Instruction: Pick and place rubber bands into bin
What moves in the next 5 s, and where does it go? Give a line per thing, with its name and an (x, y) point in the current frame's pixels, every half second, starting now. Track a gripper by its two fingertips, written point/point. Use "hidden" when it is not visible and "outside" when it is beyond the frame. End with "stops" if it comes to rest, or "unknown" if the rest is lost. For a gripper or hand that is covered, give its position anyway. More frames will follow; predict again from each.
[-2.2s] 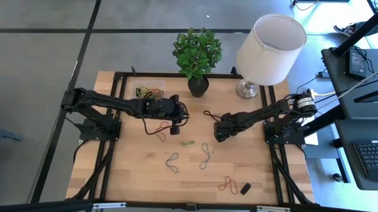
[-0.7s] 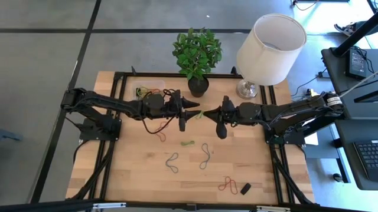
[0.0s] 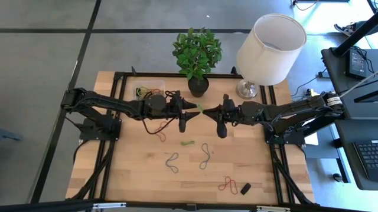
light green rubber band: (200, 109) (199, 110) (198, 110) (198, 108) (164, 94) (154, 96) (146, 98) (146, 97) hidden (146, 94) (146, 94)
robot's left gripper: (199, 106)/(200, 112) (200, 104)/(201, 110) (200, 106)/(201, 109) (199, 106)/(199, 106) (167, 91)/(167, 91) (141, 89)/(141, 89) (139, 92)/(141, 94) (141, 96)/(144, 98) (156, 115)/(156, 115) (160, 124)/(162, 126) (156, 123)/(161, 128)
robot's right gripper: (203, 112)/(203, 112) (202, 113)/(202, 113) (202, 113)/(202, 113) (202, 115)/(203, 112) (203, 115)/(204, 112) (203, 115)/(204, 112) (204, 117)/(206, 114) (218, 131)/(218, 131) (234, 146)/(234, 146) (238, 153)/(238, 153) (239, 156)/(239, 156)

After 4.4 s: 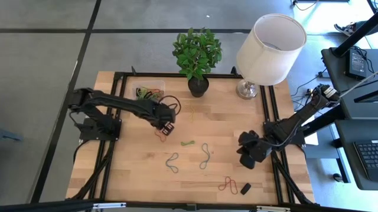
red rubber band: (161, 131) (161, 131) (161, 131) (161, 132) hidden (149, 93) (151, 94) hidden hidden hidden (151, 94)
robot's left gripper: (160, 123)/(162, 124) (157, 124)/(162, 129) (158, 127)/(161, 130) (165, 129)/(165, 129) (157, 99)/(157, 99) (140, 90)/(141, 90) (138, 90)/(140, 91) (148, 96)/(151, 98) (160, 98)/(164, 99) (173, 119)/(174, 122) (171, 132)/(171, 137)
robot's right gripper: (237, 153)/(237, 153) (239, 156)/(239, 156) (239, 156)/(239, 156) (236, 153)/(236, 153) (229, 146)/(229, 146) (224, 140)/(224, 140) (222, 139)/(222, 138) (222, 139)/(222, 138) (222, 138)/(222, 138) (223, 140)/(223, 140) (212, 144)/(212, 144)

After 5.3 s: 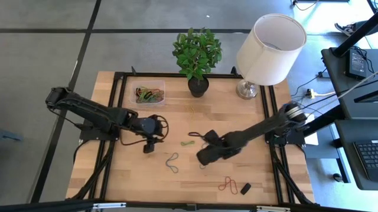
blue-gray rubber band: (205, 156) (205, 156) (205, 156) (205, 156) hidden (188, 124) (187, 126) (187, 128) (185, 126) (165, 103) (155, 95)
robot's left gripper: (164, 137)/(164, 141) (157, 140)/(156, 145) (158, 140)/(156, 144) (161, 134)/(160, 139) (162, 123)/(163, 128) (172, 121)/(173, 127) (187, 116)/(189, 125) (189, 123)/(190, 127) (190, 124)/(190, 124) (168, 101)/(168, 101) (156, 87)/(156, 87)
robot's right gripper: (209, 150)/(210, 149) (204, 146)/(208, 144) (206, 148)/(209, 147) (205, 148)/(206, 148) (201, 141)/(202, 141) (195, 126)/(195, 126) (186, 122)/(186, 122) (185, 122)/(185, 122) (186, 122)/(187, 118) (191, 124)/(193, 118) (188, 115)/(191, 110)

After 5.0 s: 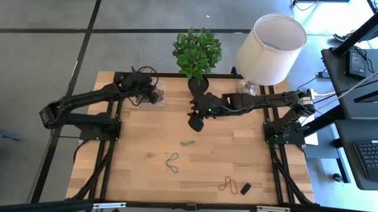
green rubber band: (188, 143) (188, 143) (188, 143) (188, 143) (188, 143) hidden hidden hidden (147, 95) (151, 94) (152, 94)
robot's left gripper: (156, 87)/(156, 87) (158, 89)/(159, 91) (152, 84)/(155, 88) (158, 96)/(160, 102) (176, 117)/(177, 123) (192, 133)/(193, 139) (189, 142)/(189, 146) (176, 126)/(176, 126) (157, 93)/(157, 94) (155, 87)/(157, 89) (162, 89)/(164, 92)
robot's right gripper: (188, 115)/(191, 110) (187, 106)/(192, 102) (203, 112)/(208, 108) (230, 129)/(232, 126) (241, 131)/(242, 129) (242, 130)/(242, 128) (240, 130)/(241, 128) (232, 128)/(232, 126) (227, 129)/(228, 127) (224, 129)/(226, 128) (231, 130)/(232, 129)

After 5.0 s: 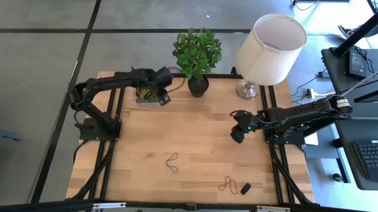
yellow rubber band: (191, 112) hidden hidden hidden hidden hidden hidden hidden (149, 96) stops
robot's left gripper: (162, 89)/(164, 92) (181, 109)/(183, 112) (193, 117)/(197, 120) (191, 112)/(198, 114) (191, 117)/(195, 118) (194, 117)/(194, 117) (166, 91)/(166, 91) (157, 91)/(157, 91) (158, 90)/(158, 90) (169, 101)/(169, 101) (182, 132)/(182, 132)
robot's right gripper: (231, 130)/(232, 129) (235, 131)/(236, 129) (236, 134)/(236, 132) (237, 137)/(237, 135) (237, 138)/(237, 136) (235, 137)/(235, 135) (224, 131)/(225, 129) (220, 124)/(221, 122) stops

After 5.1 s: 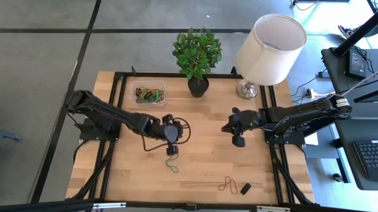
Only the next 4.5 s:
small black block: (246, 188) (246, 188) (246, 188) hidden hidden hidden hidden (198, 147) stops
robot's left gripper: (182, 136)/(182, 136) (177, 147)/(177, 147) (175, 151)/(175, 152) (176, 152)/(175, 152) (176, 152)/(176, 152) (185, 146)/(185, 147) (199, 146)/(198, 154) (202, 142)/(202, 152) (203, 144)/(203, 147) (202, 145)/(202, 145)
robot's right gripper: (222, 131)/(222, 129) (238, 147)/(238, 147) (250, 173)/(254, 171) (244, 185)/(253, 183) (246, 188)/(248, 187) (230, 174)/(230, 174) (207, 148)/(207, 148) (197, 140)/(198, 140) (197, 140)/(197, 140) (198, 144)/(201, 138)

